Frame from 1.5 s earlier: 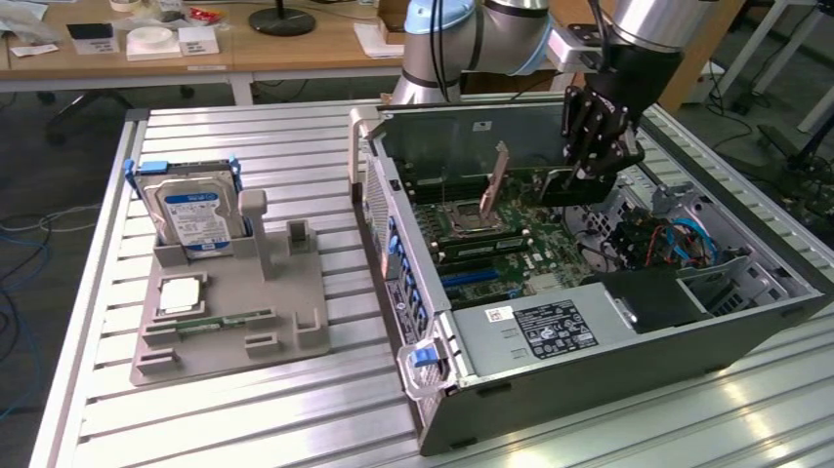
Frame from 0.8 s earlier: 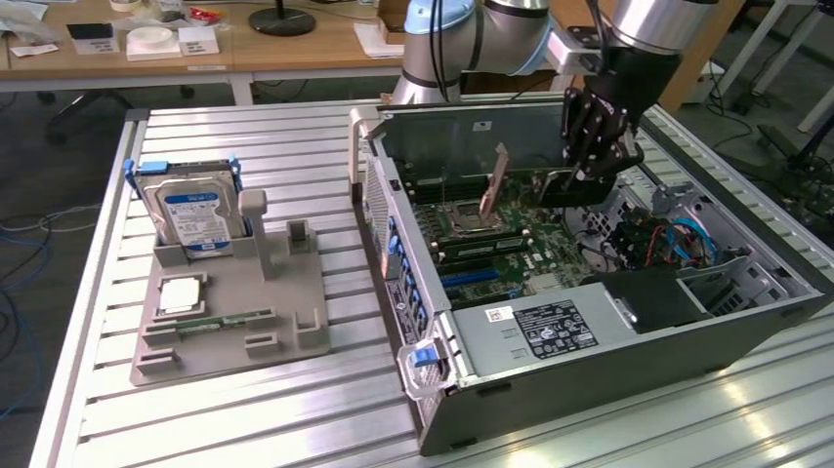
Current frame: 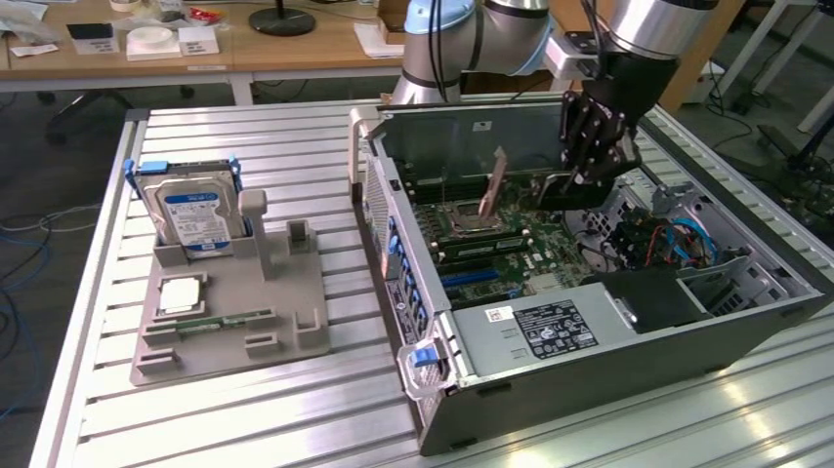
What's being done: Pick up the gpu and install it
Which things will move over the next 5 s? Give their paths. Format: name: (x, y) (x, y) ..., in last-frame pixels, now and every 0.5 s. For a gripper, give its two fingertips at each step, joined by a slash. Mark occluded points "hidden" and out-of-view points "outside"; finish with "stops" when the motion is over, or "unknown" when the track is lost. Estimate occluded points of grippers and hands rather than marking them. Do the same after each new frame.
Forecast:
graphics card with metal bracket: (550, 187) (547, 188) (543, 189) (542, 190) (540, 191) (538, 192) (536, 194) (536, 195) stops
gripper: (563, 182)/(568, 191) (561, 183)/(567, 192) (556, 184)/(562, 193) (554, 185)/(560, 194) (553, 185)/(559, 195) (551, 186)/(556, 196) (549, 190)/(554, 199) (548, 192)/(553, 201) (549, 192)/(554, 202) stops

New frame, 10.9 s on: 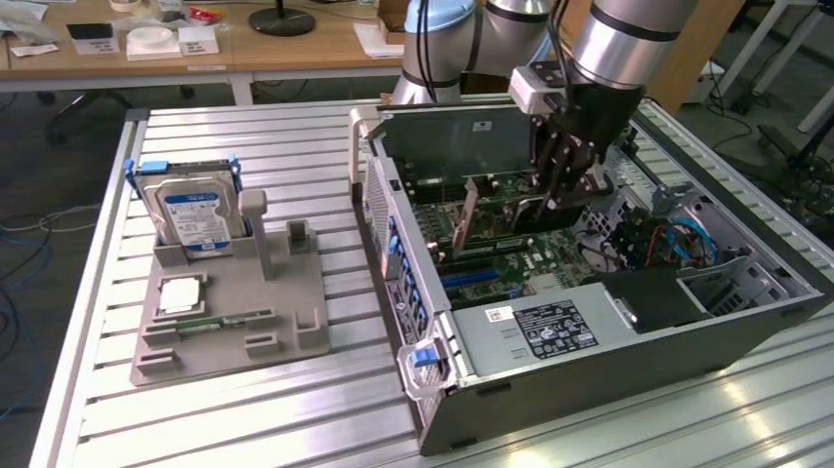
graphics card with metal bracket: (524, 213) (522, 215) (521, 217) (519, 219) (518, 221) (516, 222) (514, 223) (512, 225) (510, 226) (506, 229) (503, 233)
gripper: (535, 206)/(541, 216) (533, 210)/(539, 220) (533, 211)/(539, 220) (531, 211)/(537, 221) (530, 214)/(536, 223) (530, 214)/(535, 224) (526, 215)/(532, 224) (523, 217)/(529, 227) (522, 218)/(528, 228) (517, 220)/(522, 230) (514, 225)/(519, 235)

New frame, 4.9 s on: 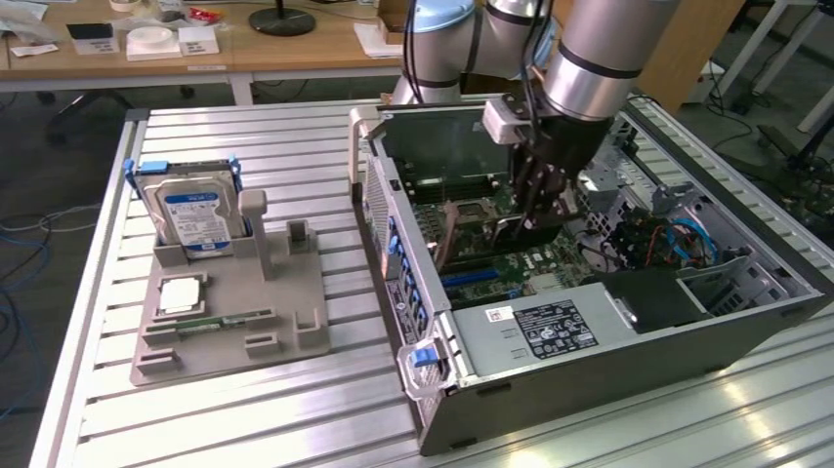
graphics card with metal bracket: (503, 233) (502, 234) (500, 236) (499, 238) (497, 240) (496, 241) (494, 243) (493, 244) (492, 245) stops
gripper: (515, 224)/(520, 234) (511, 228)/(516, 238) (509, 230)/(515, 240) (509, 231)/(514, 241) (508, 233)/(513, 243) (507, 234)/(512, 243) (506, 235)/(511, 244) (504, 236)/(509, 246) (503, 238)/(508, 248) stops

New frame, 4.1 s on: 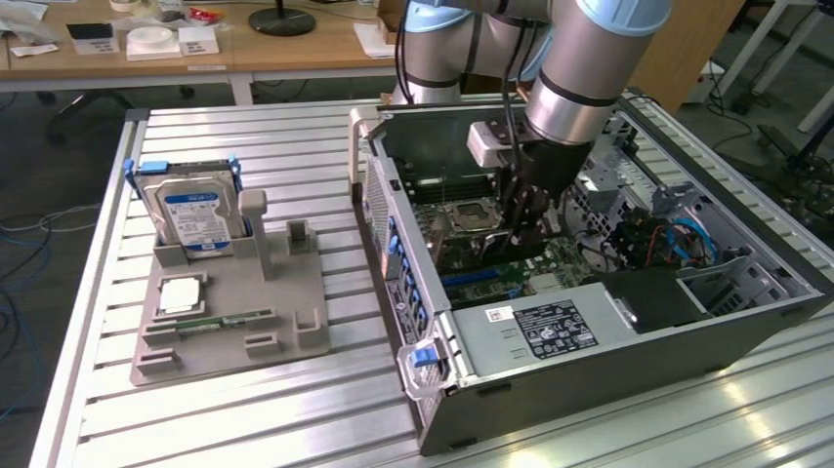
graphics card with metal bracket: (491, 246) (489, 247) (487, 248) (484, 250) (482, 251) (481, 252) stops
gripper: (502, 239)/(507, 249) (502, 240)/(507, 250) (498, 242)/(503, 252) (495, 242)/(500, 252) (492, 243)/(497, 253) (491, 244)/(496, 254) stops

